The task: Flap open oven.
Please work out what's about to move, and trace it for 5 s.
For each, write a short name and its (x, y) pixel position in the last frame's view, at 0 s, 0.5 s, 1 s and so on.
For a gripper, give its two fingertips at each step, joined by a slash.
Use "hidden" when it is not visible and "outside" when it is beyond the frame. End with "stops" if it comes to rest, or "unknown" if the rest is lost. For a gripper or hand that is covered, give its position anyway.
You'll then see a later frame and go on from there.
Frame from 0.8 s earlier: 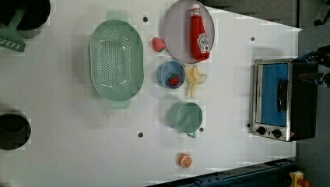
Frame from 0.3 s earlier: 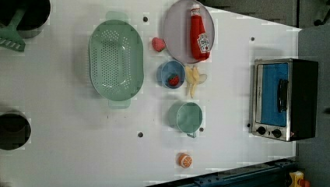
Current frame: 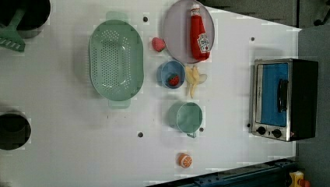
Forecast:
blue toaster oven door: (273, 95) (273, 95) (273, 95) (273, 95) (273, 95) (273, 95) (273, 95) (273, 95) (271, 95) (267, 94) (257, 94)
robot gripper: outside (320, 121)/(321, 114) (314, 115)/(314, 110) (307, 110)/(307, 106) (297, 104)/(297, 101) (287, 100)/(287, 98) (281, 99)/(281, 97) (280, 99)/(280, 96) (277, 98)/(277, 95) (267, 97)/(267, 94) (249, 96)/(249, 93)

